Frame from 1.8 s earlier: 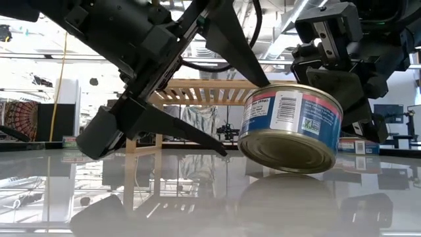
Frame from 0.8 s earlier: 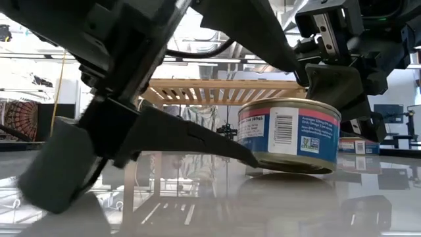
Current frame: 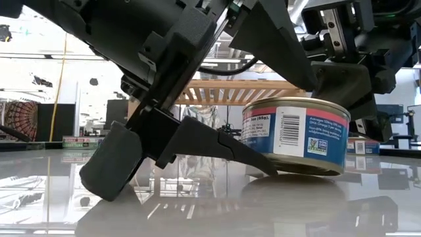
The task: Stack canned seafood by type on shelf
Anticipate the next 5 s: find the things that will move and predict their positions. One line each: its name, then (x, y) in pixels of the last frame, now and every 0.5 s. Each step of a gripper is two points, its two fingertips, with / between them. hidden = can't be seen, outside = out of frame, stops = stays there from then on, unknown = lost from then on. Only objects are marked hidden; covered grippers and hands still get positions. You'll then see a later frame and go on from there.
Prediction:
blue and pink salmon can: (295, 136) (294, 134) (296, 131) (271, 110) (230, 47) (202, 18) (190, 13) (187, 10) (182, 14) (184, 15) (185, 18)
left gripper: (314, 90)/(277, 174) (314, 99)/(276, 177) (308, 96)/(280, 170) (279, 82)/(249, 137) (234, 29)/(211, 63) (201, 0)/(192, 32) (184, 0)/(184, 27) (183, 0)/(182, 24) (179, 0)/(180, 26) (180, 0)/(181, 27) (180, 2)/(182, 30)
right gripper: (307, 116)/(316, 145) (307, 117)/(316, 145) (310, 113)/(320, 140) (312, 81)/(319, 105) (337, 55)/(344, 76) (330, 39)/(340, 60) (271, 0)/(267, 22) (229, 0)/(225, 29) (205, 0)/(201, 28) (206, 1)/(201, 33) (206, 6)/(201, 38)

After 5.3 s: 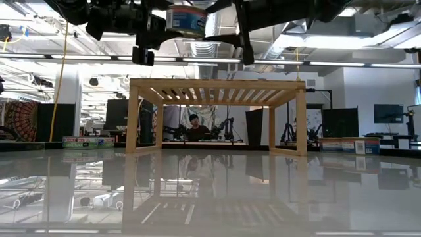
blue and pink salmon can: (186, 22) (187, 32) (185, 36) (184, 39) (184, 40) (189, 37) (204, 41) (211, 38) stops
left gripper: (179, 5)/(183, 34) (179, 14)/(184, 43) (180, 20)/(185, 48) (179, 23)/(185, 51) (179, 25)/(186, 52) (183, 22)/(193, 48) (197, 28)/(207, 50) (203, 26)/(214, 48) stops
right gripper: (205, 11)/(201, 40) (207, 26)/(204, 40) (203, 28)/(203, 41) (201, 22)/(203, 36) (207, 19)/(211, 36) (223, 29)/(229, 53) (222, 25)/(225, 49) (223, 20)/(224, 43) (222, 17)/(224, 41) (223, 18)/(224, 44) (222, 21)/(225, 53)

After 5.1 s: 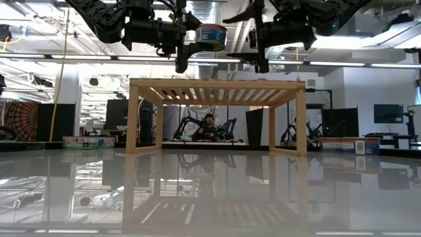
blue and pink salmon can: (211, 38) (212, 36) (214, 34) (215, 32) (215, 34) (218, 40) (236, 56) (259, 75) (264, 84) stops
left gripper: (204, 25)/(214, 47) (205, 23)/(216, 46) (207, 21)/(217, 44) (209, 19)/(218, 43) (212, 21)/(218, 47) (215, 27)/(216, 54) (211, 17)/(211, 44) (202, 0)/(206, 24) (200, 0)/(206, 15) (202, 0)/(207, 21) (202, 0)/(207, 24)
right gripper: (222, 21)/(226, 55) (223, 21)/(223, 51) (224, 20)/(220, 48) (225, 20)/(217, 45) (224, 22)/(218, 46) (228, 29)/(222, 51) (244, 45)/(243, 65) (263, 65)/(269, 81) (263, 76)/(274, 92) (264, 76)/(274, 92) (260, 73)/(274, 92)

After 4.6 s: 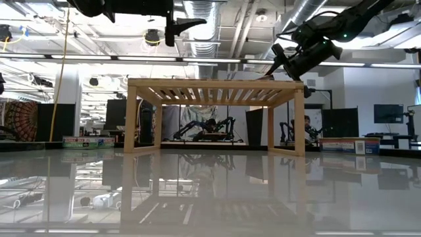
left gripper: (202, 0)/(207, 22) (202, 0)/(207, 24) (201, 0)/(206, 27) (202, 0)/(206, 28) (202, 0)/(206, 28) (202, 0)/(207, 30) (208, 12)/(202, 42) (197, 24)/(182, 48) (188, 21)/(169, 42) (185, 15)/(166, 37) (170, 30)/(149, 50)
right gripper: (264, 76)/(274, 92) (259, 72)/(274, 92) (254, 69)/(274, 92) (253, 62)/(271, 87) (254, 55)/(266, 81) (268, 39)/(277, 66) (308, 55)/(328, 72) (295, 69)/(316, 79) (277, 79)/(297, 84) (283, 79)/(303, 80) (305, 67)/(328, 69)

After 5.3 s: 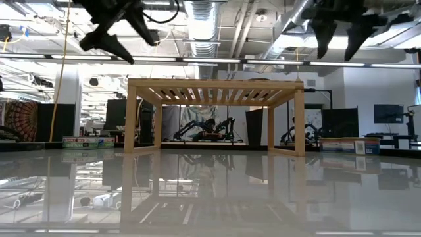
blue and pink salmon can: (360, 146) (360, 146) (360, 146) (360, 146) (360, 146) (360, 146) (360, 146) (368, 146) (377, 148) (333, 149) (290, 149)
left gripper: (155, 45)/(133, 63) (147, 39)/(130, 59) (143, 38)/(127, 58) (143, 38)/(126, 59) (145, 39)/(126, 60) (146, 42)/(127, 62) (146, 43)/(128, 63) (145, 43)/(127, 63) (144, 43)/(127, 63) (149, 44)/(131, 66) (163, 48)/(140, 73)
right gripper: (319, 59)/(346, 61) (336, 42)/(359, 51) (344, 40)/(369, 49) (338, 65)/(366, 69) (339, 97)/(366, 98) (351, 120)/(367, 123) (351, 137)/(354, 137) (358, 140)/(362, 140) (370, 138)/(375, 138) (325, 128)/(330, 129) (300, 97)/(305, 99)

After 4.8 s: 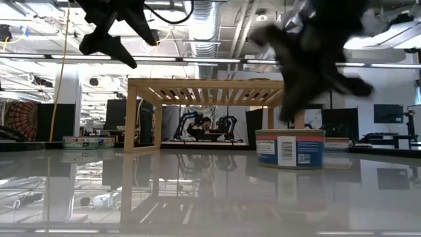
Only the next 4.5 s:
left gripper: (155, 45)/(136, 68) (174, 51)/(147, 82) (218, 57)/(187, 93) (232, 65)/(205, 103) (230, 69)/(210, 96) (232, 75)/(214, 100) (232, 76)/(214, 101) (232, 75)/(214, 101) (232, 75)/(213, 101) (258, 85)/(240, 115)
right gripper: (281, 120)/(286, 121) (328, 63)/(332, 66) (350, 88)/(356, 93) (351, 94)/(358, 101) (329, 120)/(334, 125) (318, 117)/(326, 125) (310, 117)/(322, 131) (303, 119)/(318, 138) (297, 128)/(316, 149) (302, 132)/(314, 147)

